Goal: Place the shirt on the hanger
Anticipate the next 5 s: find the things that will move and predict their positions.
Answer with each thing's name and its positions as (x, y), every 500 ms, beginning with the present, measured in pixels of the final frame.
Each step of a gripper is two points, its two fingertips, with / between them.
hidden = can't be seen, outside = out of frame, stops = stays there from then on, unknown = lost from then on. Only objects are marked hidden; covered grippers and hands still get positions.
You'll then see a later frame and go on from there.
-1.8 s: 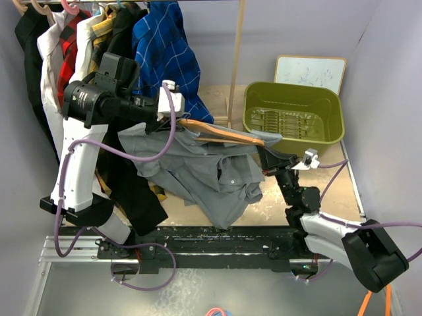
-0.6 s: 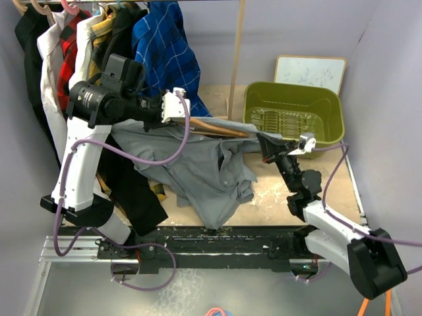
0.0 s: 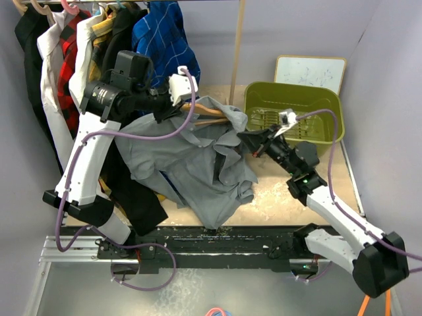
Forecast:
gray button-up shirt: (193, 158) (190, 150) (187, 142) (185, 160) (182, 171) (183, 172) (182, 170) (182, 167) (184, 165) (186, 167) (187, 168)
wooden hanger: (188, 115) (184, 103) (177, 95) (179, 128) (179, 146) (181, 148) (185, 144) (188, 138) (191, 134) (190, 139) (190, 144)
robot's left gripper: (182, 108)/(183, 111) (180, 94)/(182, 97) (168, 90)/(170, 94) (172, 122)/(173, 126) (173, 143)/(172, 147) (178, 142)/(177, 146) (181, 138)/(180, 142) (185, 129)/(185, 133) (186, 127)/(186, 131) (185, 135)/(184, 138) (185, 137)/(184, 141)
robot's right gripper: (237, 133)/(237, 133) (196, 114)/(196, 114) (200, 145)/(200, 144) (228, 143)/(246, 116) (221, 154)/(225, 137) (216, 157)/(215, 145) (212, 153)/(212, 152) (205, 162)/(206, 153) (214, 159)/(227, 134) (210, 166)/(219, 144) (215, 171)/(224, 145)

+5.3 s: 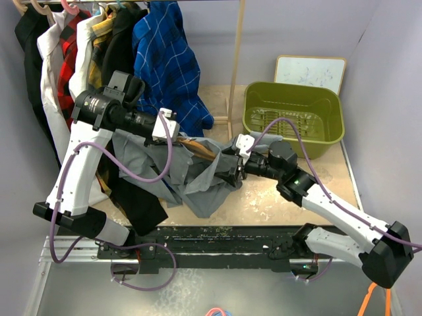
gray button-up shirt: (187, 170) (187, 169) (187, 168) (194, 168) (202, 160) (220, 167) (227, 178) (234, 171) (232, 158) (229, 135) (229, 111)
wooden hanger: (189, 147) (190, 146) (194, 145) (202, 141) (213, 128) (232, 134) (244, 152) (253, 134) (242, 94) (227, 57) (224, 27)
blue plaid shirt: (169, 69) (169, 69) (169, 69) (169, 70) (173, 71) (177, 76) (178, 80) (177, 81) (168, 80) (164, 79) (164, 81)
black shirt: (129, 128) (129, 128) (129, 128) (129, 128) (136, 127) (146, 125) (148, 126) (146, 127) (140, 130) stops
yellow plaid shirt: (107, 115) (107, 115) (107, 115) (107, 115) (111, 118) (114, 121) (114, 121) (112, 119) (108, 118) stops
robot's left gripper: (184, 140)/(183, 144) (186, 141)/(185, 144) (188, 138)/(187, 142) (187, 126)/(181, 153) (165, 108)/(170, 136) (117, 76)/(141, 102) (137, 75)/(159, 99) (181, 61)/(201, 84) (151, 79)/(174, 93) (136, 99)/(159, 113) (142, 108)/(164, 122)
robot's right gripper: (214, 173)/(221, 152) (210, 159)/(212, 154) (207, 159)/(207, 158) (220, 156)/(220, 154) (230, 151)/(231, 149) (253, 150)/(254, 149) (258, 172)/(259, 171) (267, 153)/(268, 152) (260, 116)/(262, 115) (237, 76)/(239, 76) (236, 43)/(238, 42)

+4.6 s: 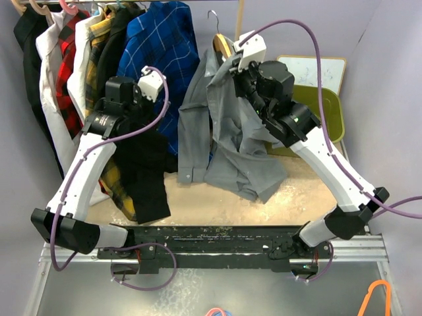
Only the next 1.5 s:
gray button-up shirt: (228, 128) (230, 105) stops
wooden hanger: (223, 48) (224, 20) (221, 13) (219, 22)
robot's right gripper: (235, 68)/(237, 67) (235, 40)/(237, 39) (227, 38)/(229, 37) (225, 47)/(227, 47)

